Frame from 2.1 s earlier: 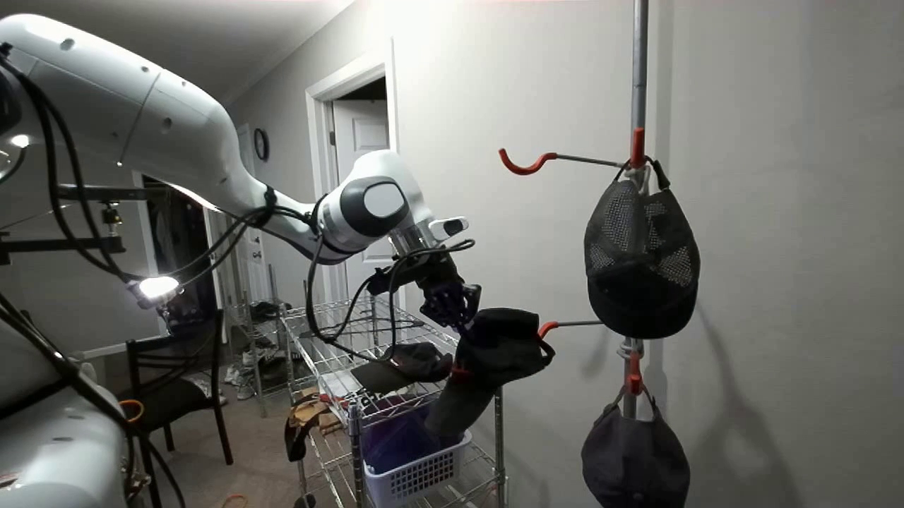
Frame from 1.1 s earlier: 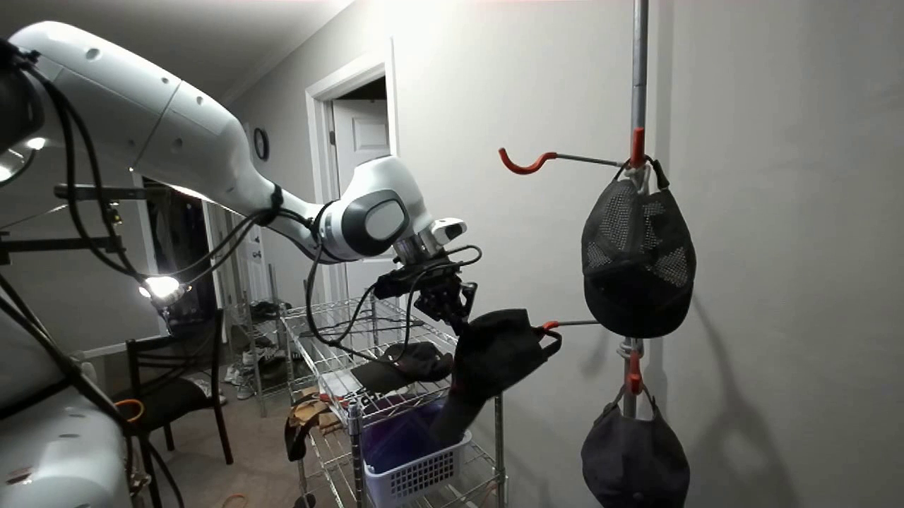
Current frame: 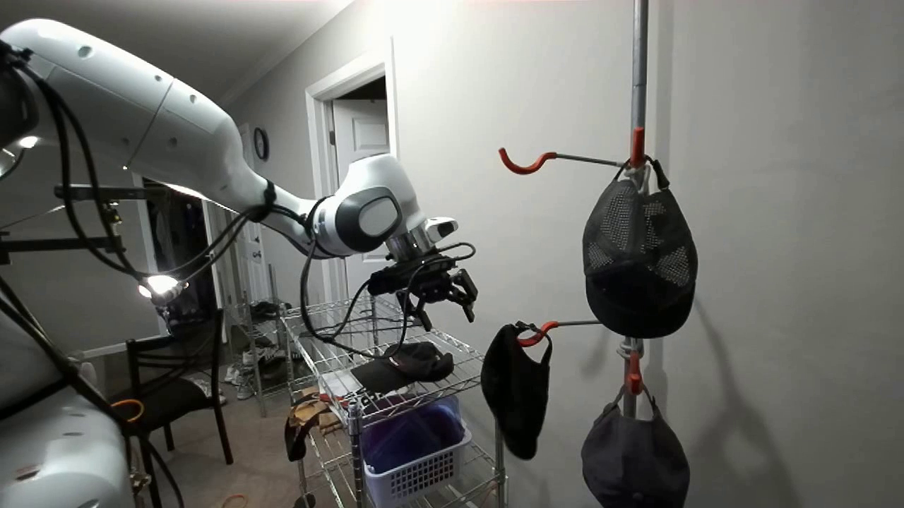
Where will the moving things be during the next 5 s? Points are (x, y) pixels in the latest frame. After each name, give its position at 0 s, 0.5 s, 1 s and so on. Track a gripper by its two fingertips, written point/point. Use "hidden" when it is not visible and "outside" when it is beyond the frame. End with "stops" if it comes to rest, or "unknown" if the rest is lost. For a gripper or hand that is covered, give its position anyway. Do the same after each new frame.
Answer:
black cap with logo: (404, 365) (404, 365) (404, 365) (404, 365) (404, 365) (403, 365) (402, 365) (401, 365) (395, 349) (394, 320) (401, 281)
gripper: (471, 321)/(432, 329) (445, 315)/(407, 325) (417, 318)/(381, 328) (412, 329)/(378, 335) (421, 343)/(388, 346) (428, 348)/(395, 349) (425, 356)/(404, 357) (415, 357)/(411, 357) (399, 335)/(398, 335) (388, 294)/(386, 295) (394, 259)/(393, 260)

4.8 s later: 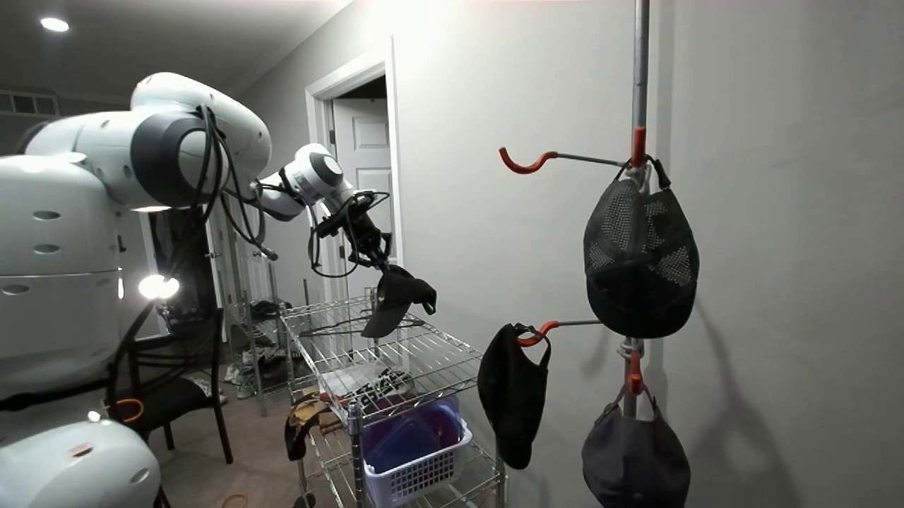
black cap with logo: (397, 298) (405, 256) (399, 218) (404, 192) (435, 172) (470, 156) (487, 153) (483, 155) (481, 160) (483, 176) (482, 195)
gripper: (391, 275)/(390, 275) (393, 232)/(392, 233) (384, 192)/(383, 193) (388, 165)/(387, 166) (415, 148)/(414, 149) (453, 124)/(453, 126) (473, 121)/(473, 123) (463, 127)/(462, 128) (468, 127)/(467, 129) (471, 141)/(468, 146) (473, 140)/(460, 164)

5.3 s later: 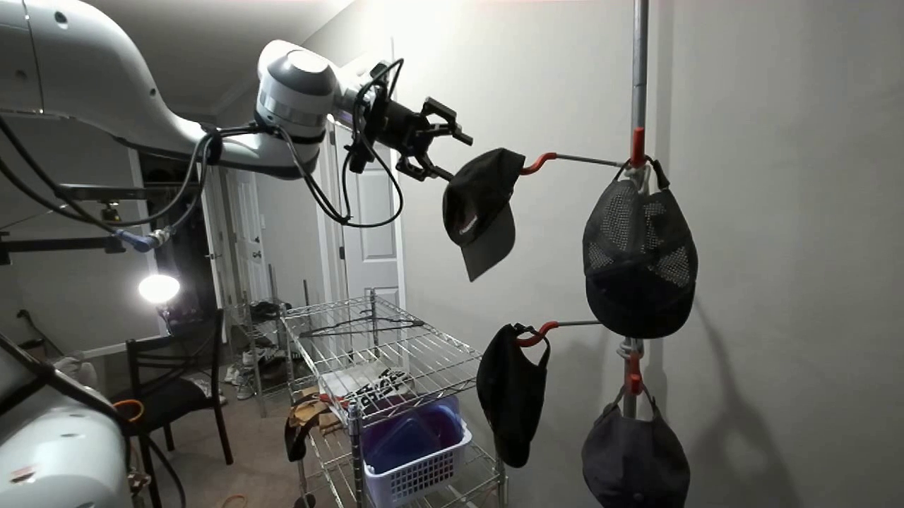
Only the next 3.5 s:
black cap with logo: (482, 209) (495, 214) (513, 212) (485, 213) (504, 213) (501, 212) (505, 213) (496, 214)
gripper: (471, 144)/(453, 176) (462, 159)/(439, 194) (449, 170)/(424, 202) (432, 201)/(404, 228) (413, 256)/(381, 272) (408, 270)/(376, 281) (408, 269)/(376, 281) unknown

